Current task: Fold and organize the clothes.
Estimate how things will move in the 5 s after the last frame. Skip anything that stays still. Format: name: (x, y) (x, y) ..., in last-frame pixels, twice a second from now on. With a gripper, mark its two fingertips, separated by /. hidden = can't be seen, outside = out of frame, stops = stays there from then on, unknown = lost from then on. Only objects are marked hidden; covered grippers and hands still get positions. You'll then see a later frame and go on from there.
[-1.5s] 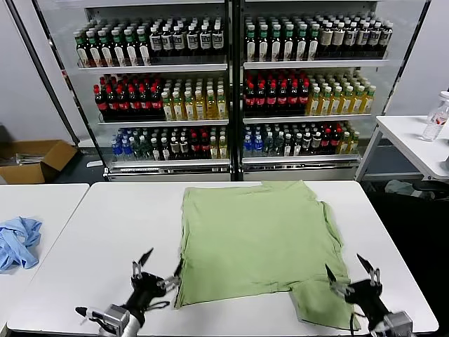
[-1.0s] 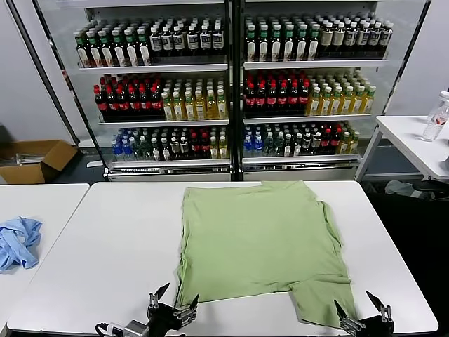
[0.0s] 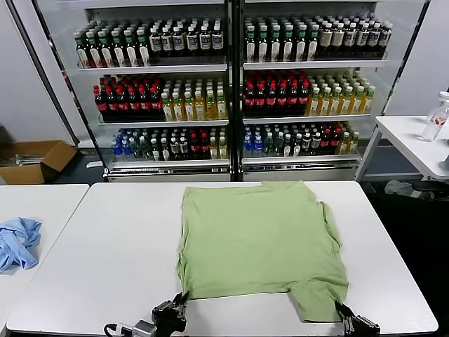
green shirt: (262, 245) (260, 233) (257, 220) (257, 220) (257, 220) (257, 220) (246, 232) (237, 254) stops
robot's left gripper: (181, 294)/(183, 295) (179, 251)/(180, 252) (185, 224)/(187, 224) (171, 228)/(187, 232) (176, 243)/(189, 247) (184, 246)/(186, 247) (158, 262)/(159, 262) (141, 277)/(148, 279) (142, 233)/(164, 240) (149, 207)/(171, 214) (148, 205)/(169, 211)
robot's right gripper: (339, 290)/(337, 290) (336, 237)/(334, 237) (334, 223)/(330, 223) (345, 244)/(324, 244) (340, 251)/(325, 251) (326, 249)/(324, 249) (324, 274)/(322, 274) (330, 281)/(320, 283) (324, 227)/(299, 229) (304, 189)/(281, 189) (292, 187)/(270, 187)

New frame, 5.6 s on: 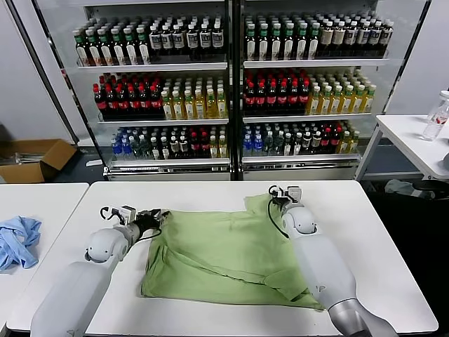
green shirt: (236, 256) (236, 255) (234, 261) (232, 268) (232, 270) (232, 270) (232, 270) (232, 270) (185, 262) (181, 260) (195, 260)
robot's left gripper: (159, 210)/(167, 213) (159, 207)/(160, 207) (153, 222)/(154, 223) (155, 238)/(156, 238) (146, 238)/(154, 241) (138, 249)/(162, 253) (143, 256)/(163, 254) (154, 256)/(158, 256) (106, 235)/(107, 235) (146, 236)/(147, 236) (201, 238)/(203, 238)
robot's right gripper: (284, 194)/(277, 194) (287, 189)/(286, 189) (302, 221)/(300, 222) (313, 250)/(311, 250) (325, 258)/(312, 259) (333, 259)/(303, 262) (331, 259)/(300, 263) (331, 259)/(299, 263) (330, 254)/(299, 258) (334, 249)/(302, 253) (333, 249)/(301, 253)

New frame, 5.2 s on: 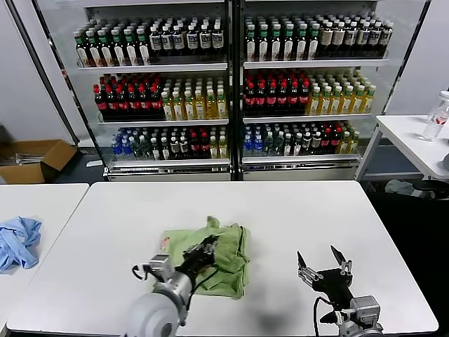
green shirt: (201, 260) (201, 262) (201, 262) (201, 262) (190, 260) (133, 251) (111, 244) (176, 250) (185, 251) (194, 253) (194, 253)
robot's left gripper: (213, 236)/(217, 236) (173, 235)/(193, 237) (147, 252)/(173, 252) (156, 253)/(171, 253) (163, 253)/(165, 253) (78, 217)/(79, 216) (134, 219)/(135, 219) (208, 223)/(209, 223) (205, 213)/(218, 214) (138, 199)/(169, 208) (128, 199)/(159, 209)
robot's right gripper: (333, 249)/(301, 253) (332, 247)/(300, 251) (332, 247)/(299, 252) (330, 248)/(298, 252) (331, 247)/(299, 252) (331, 243)/(299, 248) (337, 245)/(304, 249) (341, 245)/(307, 249) (337, 240)/(305, 245) (277, 243)/(251, 247) (244, 244)/(224, 247)

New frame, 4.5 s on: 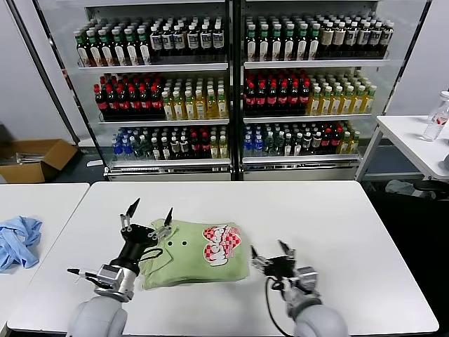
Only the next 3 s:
green shirt: (194, 253) (194, 253) (213, 252) (233, 251) (241, 252) stops
robot's left gripper: (138, 199)/(169, 208) (128, 199)/(159, 209) (126, 202)/(157, 212) (130, 207)/(160, 216) (143, 213)/(172, 222) (140, 198)/(169, 210) (136, 189)/(165, 201)
robot's right gripper: (277, 243)/(251, 247) (244, 244)/(224, 247) (235, 245)/(230, 246) (275, 242)/(273, 242) (303, 238)/(286, 241) (341, 212)/(311, 217) (356, 201)/(325, 206)

